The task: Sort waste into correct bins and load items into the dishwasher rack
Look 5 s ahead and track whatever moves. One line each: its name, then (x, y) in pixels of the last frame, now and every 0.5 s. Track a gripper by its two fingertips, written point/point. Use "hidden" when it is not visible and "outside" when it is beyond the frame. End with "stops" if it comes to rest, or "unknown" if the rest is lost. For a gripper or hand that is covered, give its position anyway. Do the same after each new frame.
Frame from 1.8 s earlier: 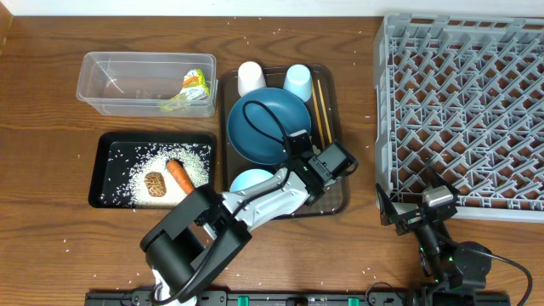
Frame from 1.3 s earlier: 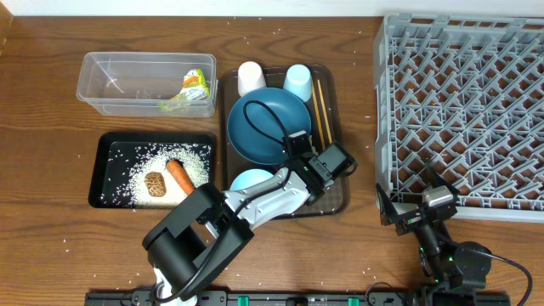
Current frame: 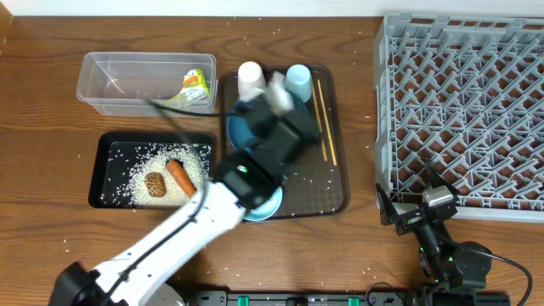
crumpled white napkin: (278, 93) (227, 91) (175, 89) (163, 88) stops
robot's left gripper: (277, 111)/(278, 111) (158, 75)/(159, 73) (142, 84)/(155, 55) (162, 76)/(178, 42) (167, 190)/(195, 155) (132, 209)/(166, 175) stops
robot's right gripper: (379, 182)/(423, 168) (379, 182)/(423, 168) (379, 182)/(423, 168) (379, 182)/(423, 168) (379, 182)/(423, 168) (379, 182)/(423, 168) (379, 182)/(423, 168) (352, 216)/(379, 180) (358, 237)/(371, 194) (385, 177)/(403, 140) (323, 99)/(336, 68)

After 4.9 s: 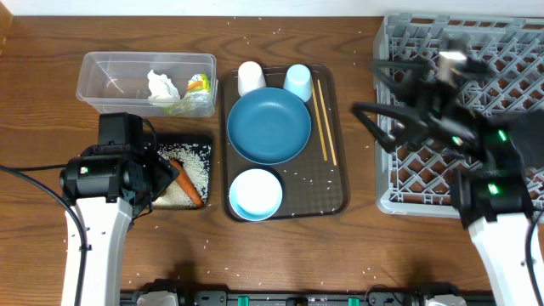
light blue cup: (298, 82) (298, 82) (298, 82) (298, 82) (298, 82) (298, 82) (298, 82) (298, 82) (298, 82) (295, 80) (331, 61)
robot's right gripper: (343, 101)/(355, 66) (301, 108)/(350, 91) (295, 106)/(340, 94) (274, 84)/(314, 75) (300, 68)/(339, 65) (292, 75)/(327, 71) (287, 77)/(322, 71) (278, 80)/(312, 71) (284, 81)/(309, 76) (287, 76)/(306, 73) (312, 50)/(331, 48)

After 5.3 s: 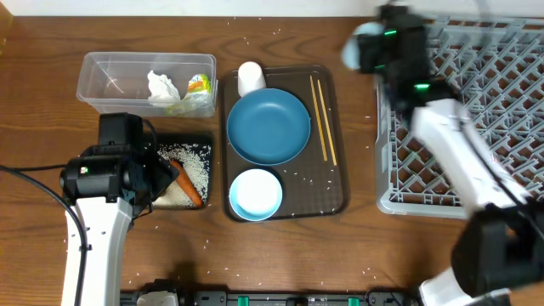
light blue cup: (360, 47) (516, 81) (532, 120) (527, 130) (527, 130) (527, 130) (527, 130) (527, 130) (527, 130) (527, 130) hidden
pale pink cup: (251, 79) (251, 79) (251, 79) (251, 79) (251, 79) (251, 79) (251, 79) (249, 80) (255, 75) (288, 43) (457, 39)
robot's right gripper: (376, 33)/(397, 35) (538, 61)/outside outside (487, 52)/(532, 66) (296, 62)/(336, 47) (244, 64)/(279, 50) (230, 72)/(262, 57) (231, 82)/(258, 68) (240, 77)/(256, 70) (294, 24)/(315, 20) (471, 18)/(496, 25)

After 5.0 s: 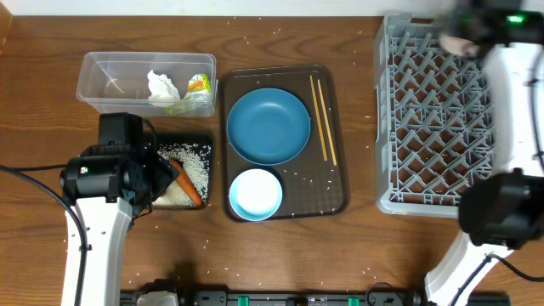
pale pink cup: (457, 39) (536, 90) (535, 84) (534, 80) (533, 80) (533, 80) (529, 78) (531, 81) hidden (538, 92) (536, 94)
robot's right gripper: (471, 18)/(496, 25) outside outside (542, 56)/outside (532, 62)/outside (542, 59)/outside outside outside outside outside outside

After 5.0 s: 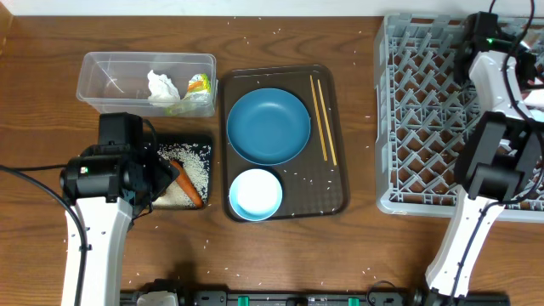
pale pink cup: (536, 94) (522, 82) (523, 76) (528, 84) (532, 92) (523, 92) (507, 90) (503, 93) stops
robot's right gripper: outside (518, 75)/(518, 75) (538, 61)/(538, 61) (539, 72)/(539, 72) outside (527, 78)/(527, 77) (485, 94)/(496, 88) (461, 48)/(473, 50) (513, 63)/(513, 63) (542, 69)/(542, 69) (529, 71)/(529, 71)

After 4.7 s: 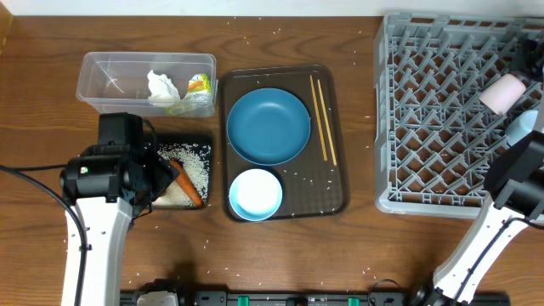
dark blue plate: (269, 126) (269, 126) (269, 126) (269, 126) (269, 126) (269, 126) (269, 126) (270, 125) (272, 125) (276, 124) (286, 112)
robot's right gripper: (536, 68)/(536, 68) (525, 76)/(526, 76) (520, 88)/(520, 88) (519, 66)/(522, 67) (346, 53)/(388, 54) (243, 127)/(282, 118) (217, 150)/(246, 135) (236, 147)/(250, 140) (233, 144)/(246, 138) (243, 140)/(243, 140) (243, 129)/(243, 129)

